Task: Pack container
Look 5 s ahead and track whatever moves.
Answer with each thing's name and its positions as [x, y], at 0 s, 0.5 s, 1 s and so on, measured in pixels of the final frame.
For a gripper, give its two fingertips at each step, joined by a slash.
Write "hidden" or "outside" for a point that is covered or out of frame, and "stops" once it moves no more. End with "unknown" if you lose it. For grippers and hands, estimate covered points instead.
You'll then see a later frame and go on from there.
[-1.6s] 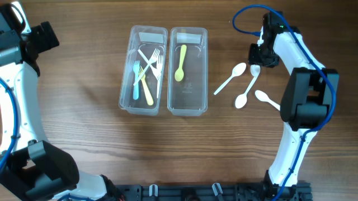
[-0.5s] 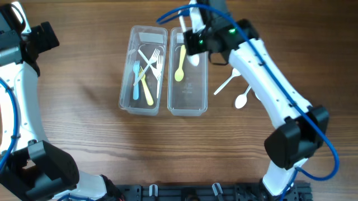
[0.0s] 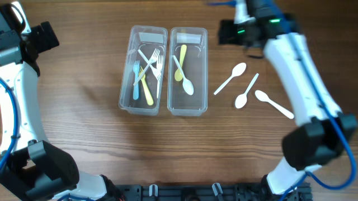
white plastic spoon: [232, 77] [232, 77] [232, 77] [235, 75] [228, 65] [193, 41] [197, 64] stops
white plastic spoon: [246, 93] [246, 93] [246, 93] [246, 93] [246, 93] [246, 93] [246, 93] [243, 89] [226, 68] [209, 47] [192, 45]
robot's right gripper: [217, 34]/[240, 36] [243, 67]/[254, 77] [221, 75]/[230, 84] [232, 81]/[235, 84] [236, 49]/[237, 49] [185, 46]/[186, 46] [231, 43]/[248, 47] [243, 88]/[251, 93] [243, 89]/[245, 90] [238, 26]/[238, 26] [189, 43]/[193, 43]

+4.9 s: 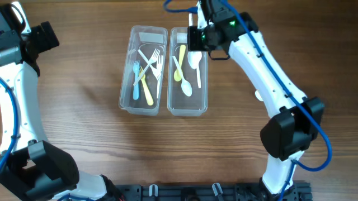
white plastic spoon: [183, 78] [183, 80] [184, 82] [185, 84] [185, 84] [185, 84] [185, 84] [185, 84] [185, 84] [185, 84] [187, 88]
white plastic spoon: [192, 43] [193, 52] [194, 60] [195, 69] [195, 69] [195, 69] [195, 69] [195, 69] [195, 69] [195, 69] [197, 73]
white plastic spoon with wide handle: [273, 103] [273, 103] [273, 103] [273, 103] [275, 105] [272, 103] [272, 103] [261, 71] [243, 16] [189, 40] [187, 68]
robot's right gripper: [191, 42]/[191, 42] [231, 46]/[257, 39] [287, 73]/[305, 67] [267, 96]/[282, 90] [265, 99]/[276, 90] [256, 90]/[276, 82] [258, 104]/[273, 91] [266, 100]/[272, 96] [243, 20]/[244, 19] [186, 38]/[187, 38] [173, 33]/[197, 30]

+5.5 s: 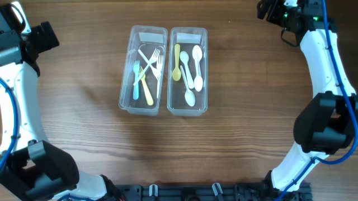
robot's left gripper: [14, 41]/[47, 32] [14, 41]/[47, 32] [14, 41]/[47, 31] [14, 41]/[47, 31] [14, 41]/[47, 31] [14, 41]/[47, 31] [14, 41]/[47, 31] [14, 41]/[47, 31] [25, 28]/[65, 23] [79, 90]/[115, 95] [97, 101]/[128, 107]
robot's right gripper: [258, 4]/[282, 12] [261, 4]/[285, 12] [340, 35]/outside [285, 93]/[326, 92] [261, 100]/[295, 96] [251, 104]/[284, 98] [261, 101]/[292, 102] stops

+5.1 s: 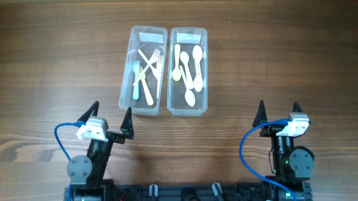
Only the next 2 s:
robot's left gripper: [98, 102]/[129, 108] [89, 107]/[119, 106] stops

